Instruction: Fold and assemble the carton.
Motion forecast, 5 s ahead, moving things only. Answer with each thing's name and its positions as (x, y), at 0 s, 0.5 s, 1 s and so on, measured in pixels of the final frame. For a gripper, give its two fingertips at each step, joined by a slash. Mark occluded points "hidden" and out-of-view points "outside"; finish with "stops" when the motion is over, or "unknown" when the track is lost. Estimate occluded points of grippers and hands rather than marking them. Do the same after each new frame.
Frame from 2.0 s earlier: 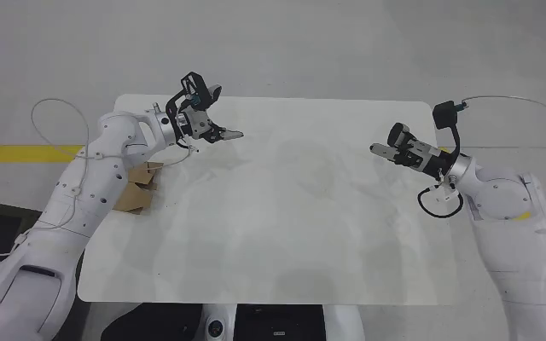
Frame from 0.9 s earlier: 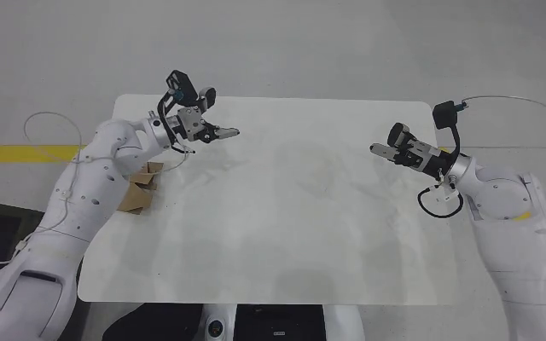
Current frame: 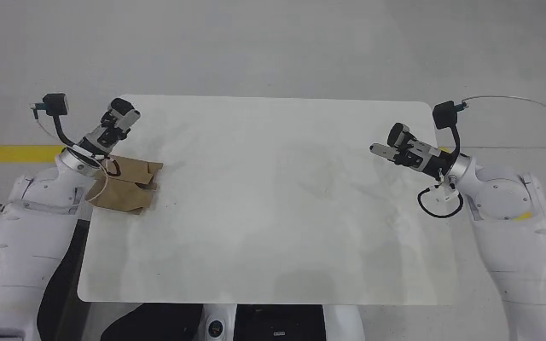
brown cardboard carton: (120, 182) (120, 182) (120, 182) (120, 182) (120, 182) (120, 182) (118, 179) (118, 160) (128, 124) (166, 100) (228, 120)
left gripper: (138, 113)/(124, 101) (85, 128)/(103, 135) (47, 134)/(73, 147) (54, 151)/(78, 169) (64, 165)/(84, 186) (82, 166)/(91, 183) (86, 167)/(90, 176) (85, 147)/(89, 156) (93, 103)/(97, 112) (136, 71)/(137, 79) (212, 83)/(208, 84)

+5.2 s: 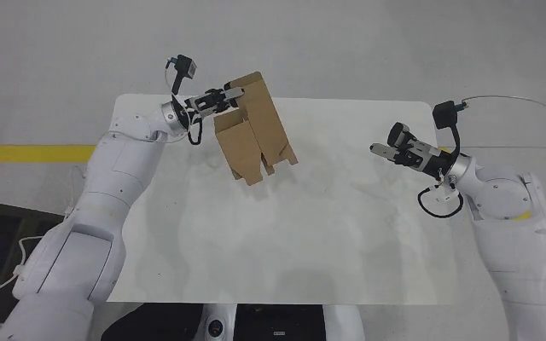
brown cardboard carton: (253, 131) (261, 156) (270, 181) (278, 201) (279, 203) (282, 202) (286, 190) (291, 179) (299, 162) (317, 141) (322, 139)
left gripper: (243, 91)/(238, 90) (260, 115)/(255, 112) (276, 139)/(272, 134) (290, 158)/(285, 152) (291, 158)/(286, 152) (290, 155)/(285, 151) (276, 143)/(274, 141) (263, 131)/(263, 132) (251, 123)/(253, 125) (267, 128)/(269, 132) (280, 132)/(278, 137)
right gripper: (371, 148)/(393, 130) (362, 157)/(380, 140) (353, 165)/(367, 149) (342, 173)/(352, 159) (322, 180)/(329, 171) (308, 184)/(312, 179) (312, 173)/(316, 170) (316, 161)/(320, 162) (324, 145)/(328, 149) (344, 131)/(347, 138) (348, 133)/(351, 139)

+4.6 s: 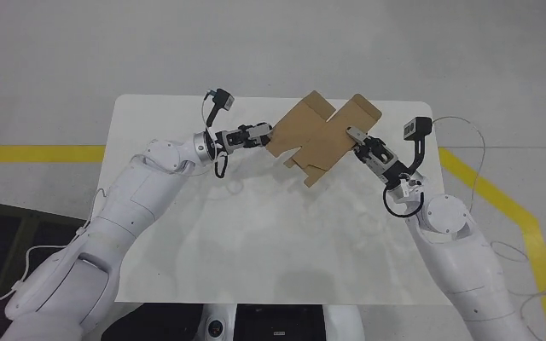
brown cardboard carton: (320, 138) (322, 140) (324, 140) (310, 144) (304, 169) (301, 188) (301, 196) (300, 197) (299, 196) (306, 184) (310, 173)
left gripper: (270, 129)/(273, 134) (282, 133)/(279, 138) (289, 138)/(283, 138) (275, 137)/(270, 134) (270, 156)/(265, 152) (269, 173)/(264, 167) (272, 180)/(266, 173) (271, 181)/(265, 174) (267, 176)/(264, 168) (258, 161)/(261, 158) (255, 151)/(261, 151)
right gripper: (347, 130)/(351, 136) (348, 134)/(352, 140) (349, 134)/(352, 140) (358, 147)/(346, 158) (359, 164)/(351, 169) (354, 180)/(352, 182) (337, 194)/(343, 194) (325, 201)/(331, 200) (324, 201)/(330, 201) (330, 193)/(336, 193) (332, 186)/(338, 187)

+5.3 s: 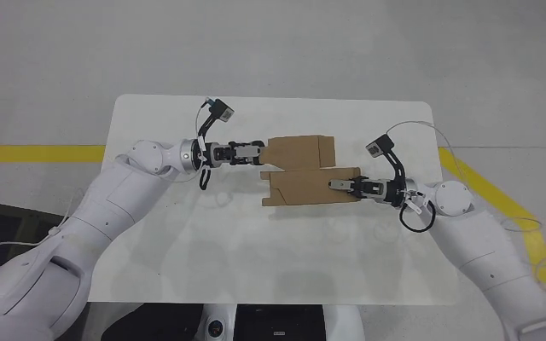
brown cardboard carton: (307, 171) (303, 172) (299, 173) (297, 172) (296, 169) (296, 167) (293, 169) (294, 163) stops
left gripper: (259, 151)/(265, 152) (261, 151)/(267, 152) (263, 152)/(268, 153) (267, 153)/(270, 155) (270, 155)/(269, 157) (272, 157)/(269, 160) (271, 160)/(268, 163) (270, 154)/(267, 158) (271, 155)/(268, 160) (269, 155)/(266, 159) (267, 153)/(264, 155)
right gripper: (329, 184)/(335, 186) (325, 184)/(331, 186) (321, 184)/(327, 186) (319, 184)/(325, 186) (322, 183)/(327, 186) (332, 179)/(335, 181) (357, 168)/(353, 162) (340, 186)/(339, 180) (328, 184)/(330, 187) (329, 180)/(334, 184) (331, 180)/(334, 184)

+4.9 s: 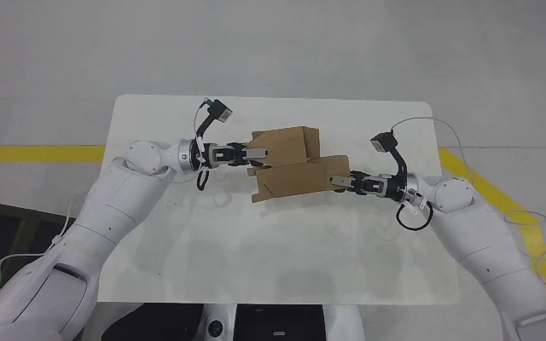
left gripper: (267, 153)/(264, 157) (265, 150)/(262, 150) (266, 148)/(263, 148) (269, 156)/(265, 154) (271, 161)/(267, 159) (275, 159)/(270, 156) (275, 160)/(271, 157) (275, 161)/(270, 158) stops
right gripper: (331, 180)/(334, 184) (330, 180)/(334, 184) (336, 177)/(338, 175) (362, 160)/(357, 151) (344, 167)/(328, 159) (327, 173)/(313, 163) (322, 171)/(310, 163) (318, 167)/(310, 163) (311, 161)/(312, 165) (301, 166)/(307, 166) (297, 167)/(303, 166)

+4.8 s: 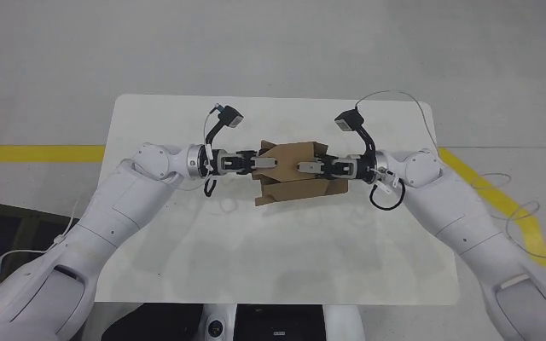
brown cardboard carton: (295, 172) (299, 174) (303, 174) (306, 169) (307, 161) (306, 162) (304, 165) (300, 169) (297, 173) (295, 175) (293, 178)
left gripper: (276, 163)/(272, 160) (277, 166)/(273, 164) (264, 156)/(272, 156) (257, 152)/(270, 154) (258, 155)/(269, 157) (260, 155)/(269, 159) (262, 158)/(273, 168) (263, 157)/(279, 167) (258, 151)/(274, 162) (251, 143)/(268, 156) (244, 135)/(261, 151)
right gripper: (298, 167)/(304, 166) (297, 166)/(303, 166) (301, 167)/(307, 167) (304, 162)/(310, 163) (306, 154)/(312, 156) (305, 154)/(311, 157) (303, 157)/(309, 160) (295, 162)/(301, 164) (292, 165)/(298, 167) (290, 168)/(296, 170) (288, 171)/(294, 172)

